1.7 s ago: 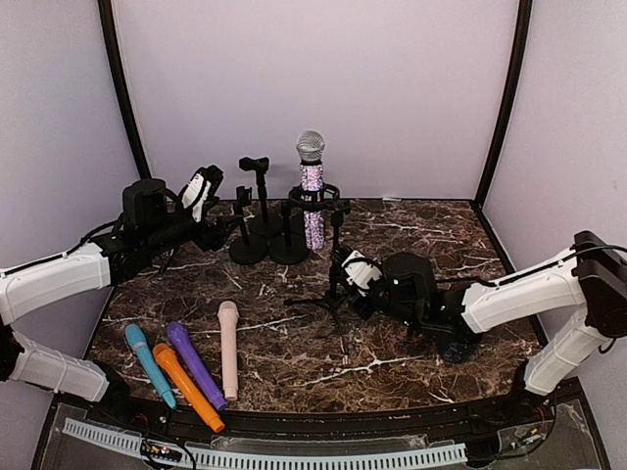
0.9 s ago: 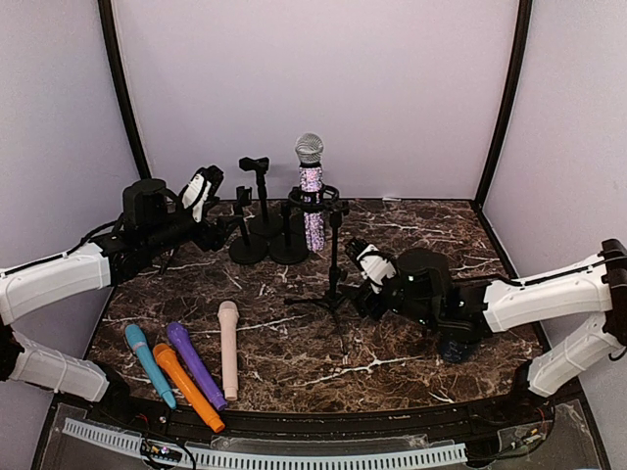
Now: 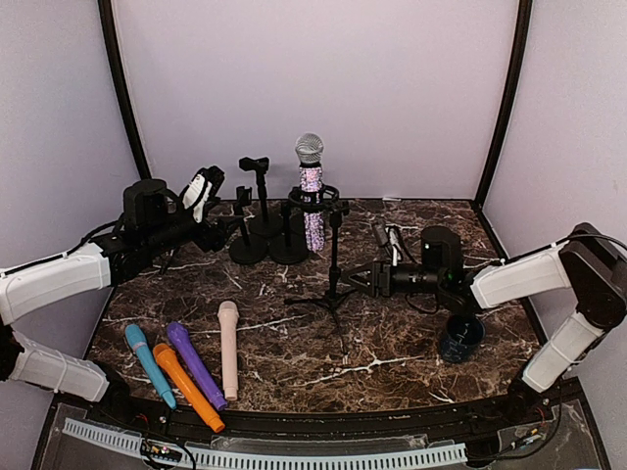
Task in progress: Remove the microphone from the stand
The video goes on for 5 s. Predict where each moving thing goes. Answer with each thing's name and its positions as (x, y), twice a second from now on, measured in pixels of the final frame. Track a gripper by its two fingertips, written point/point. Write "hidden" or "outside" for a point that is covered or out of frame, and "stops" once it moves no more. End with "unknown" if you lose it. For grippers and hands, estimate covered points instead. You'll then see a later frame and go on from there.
glittery microphone with silver head: (312, 192) (312, 192) (315, 192) (318, 191) (319, 190) (322, 194) (329, 227) (331, 236) stops
black tripod stand with ring mount: (331, 258) (331, 258) (333, 258) (335, 258) (334, 258) (332, 258) (334, 270) stops
robot's left gripper: (220, 201)/(242, 220) (221, 201)/(243, 220) (221, 201)/(243, 220) (221, 202)/(243, 221) (222, 202)/(244, 221) (222, 202)/(244, 221) (222, 202)/(244, 221) (223, 202)/(245, 222) (242, 208)/(261, 230) (295, 233)/(311, 253) (321, 256)/(339, 275)
robot's right gripper: (342, 277)/(351, 275) (341, 276)/(346, 274) (343, 276)/(346, 274) (345, 278)/(349, 274) (342, 279)/(348, 273) (340, 278)/(346, 271) (343, 284)/(364, 263) (357, 266)/(380, 255) (325, 198)/(359, 192) (321, 214)/(353, 206) (325, 208)/(345, 201)

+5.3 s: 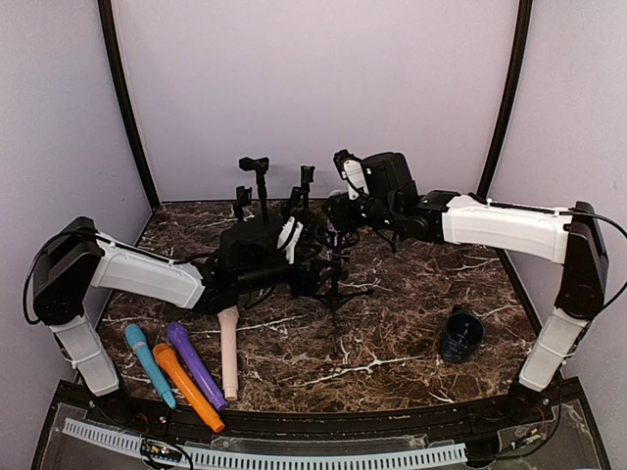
glittery microphone with silver head: (334, 237) (334, 237) (334, 237) (338, 236) (341, 235) (342, 232) (341, 231) (341, 229) (342, 227) (343, 219) (345, 206)
robot's left gripper: (321, 249)/(339, 266) (327, 251)/(341, 263) (335, 256)/(342, 262) (338, 258)/(344, 264) (341, 257)/(347, 264) (342, 256)/(348, 262) (343, 256)/(348, 263) (342, 262)/(347, 269) stops
robot's right gripper: (325, 207)/(344, 201) (325, 207)/(344, 201) (325, 207)/(344, 201) (328, 208)/(347, 202) (334, 205)/(353, 198) (338, 201)/(357, 195) (333, 203)/(352, 196) (327, 211)/(342, 200) (332, 202)/(349, 193) (334, 199)/(351, 190) (336, 179)/(352, 169)

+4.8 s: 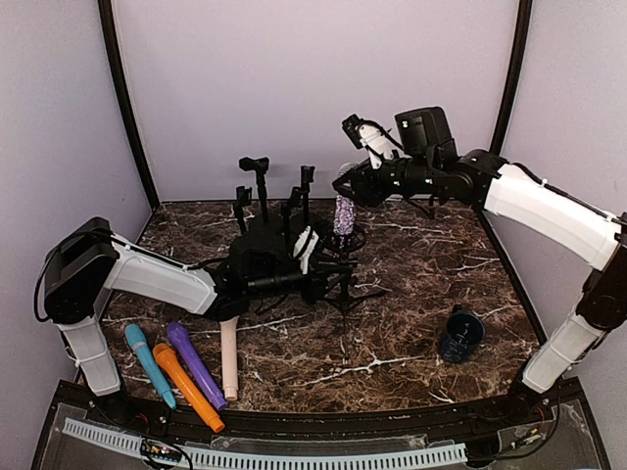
glittery microphone with silver head: (344, 211) (348, 196) (356, 163) (357, 169) (321, 225) (274, 311) (257, 343) (254, 339) (247, 343) (230, 347) (230, 346)
pale pink microphone: (228, 350) (228, 350) (228, 350) (228, 350) (228, 350) (228, 350) (228, 350) (228, 350) (224, 350) (212, 354) (207, 356)
robot's left gripper: (343, 264)/(348, 270) (343, 263)/(349, 270) (344, 263)/(350, 270) (316, 251)/(337, 272) (222, 209)/(249, 226) (210, 205)/(235, 218) (202, 209)/(228, 222) (201, 210)/(227, 223) (201, 211)/(227, 224) (200, 211)/(226, 224) (191, 201)/(220, 210)
robot's right gripper: (334, 185)/(350, 174) (342, 171)/(358, 160) (361, 125)/(377, 115) (365, 130)/(381, 121) (333, 162)/(343, 154) (258, 278)/(268, 272) (239, 305)/(253, 304) (236, 296)/(252, 296) (233, 298)/(253, 298) (229, 295)/(253, 295) (220, 252)/(252, 242)

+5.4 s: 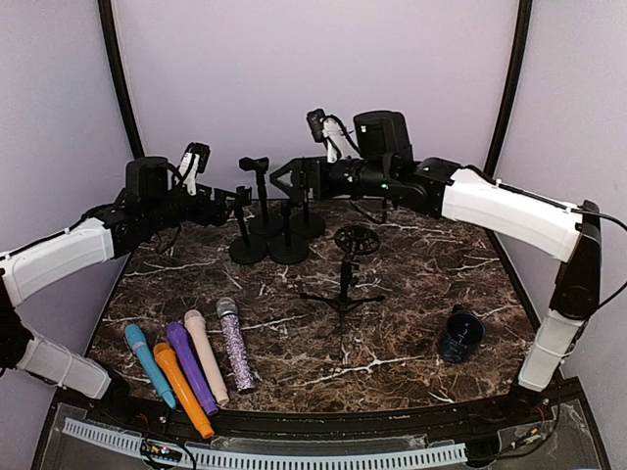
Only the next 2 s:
robot's left gripper: (209, 190)/(237, 197) (137, 216)/(161, 210) (127, 246)/(152, 239) (126, 257)/(153, 253) (125, 255)/(152, 252)
robot's right gripper: (273, 179)/(306, 174) (424, 204)/(453, 214) (480, 229)/(512, 239) (482, 248)/(515, 255) (479, 245)/(512, 251)

